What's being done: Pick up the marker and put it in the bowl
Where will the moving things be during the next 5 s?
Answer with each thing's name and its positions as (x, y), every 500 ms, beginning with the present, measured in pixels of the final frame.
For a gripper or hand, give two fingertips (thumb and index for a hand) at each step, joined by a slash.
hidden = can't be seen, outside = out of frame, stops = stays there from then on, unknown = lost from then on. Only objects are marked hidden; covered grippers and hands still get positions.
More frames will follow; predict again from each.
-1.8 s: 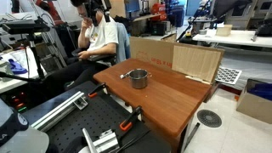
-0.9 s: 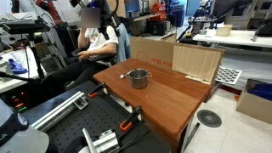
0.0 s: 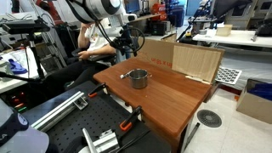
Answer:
white marker with black cap: (129, 74) (129, 74) (129, 74) (129, 73) (129, 73) (132, 71) (132, 68) (129, 60) (124, 57) (126, 58) (129, 59)
hand on the left: (89, 24)/(85, 20) (91, 26)/(87, 22) (92, 28)/(90, 25) (90, 27)/(89, 25) (88, 27)/(89, 24) (88, 26)/(88, 24) (88, 26)/(87, 23) (88, 26)/(87, 23) (89, 24)/(85, 20) (89, 24)/(86, 20) (89, 23)/(88, 21)
gripper: (135, 55)/(124, 55) (136, 61)/(125, 59) (135, 67)/(124, 65) (137, 72)/(125, 70) (135, 72)/(129, 71) (134, 71)/(131, 71) (135, 69)/(132, 69) (133, 61)/(130, 61) (128, 55)/(126, 55) (130, 55)/(129, 56) (133, 57)/(133, 57)

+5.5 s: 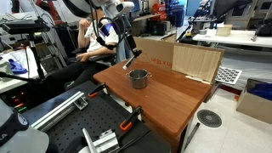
white marker with black cap: (132, 60) (136, 60) (141, 61) (144, 63) (143, 65) (142, 67) (143, 69) (144, 73) stops
hand on the left: (88, 23)/(90, 21) (84, 20)/(85, 19) (79, 18)/(81, 18) (78, 21)/(80, 20) (80, 25)/(80, 22) (82, 26)/(81, 22) (83, 26)/(83, 23) (85, 27)/(86, 24) (89, 28)/(91, 26) (88, 28)/(89, 26) (85, 26)/(85, 23)
gripper: (138, 56)/(138, 56) (142, 57)/(142, 57) (146, 56)/(146, 56) (150, 60)/(150, 60) (149, 61)/(148, 61) (148, 64)/(147, 64) (148, 65)/(148, 65) (148, 65)/(146, 65) (147, 63)/(144, 63) (141, 56)/(137, 56) (133, 49)/(125, 49)

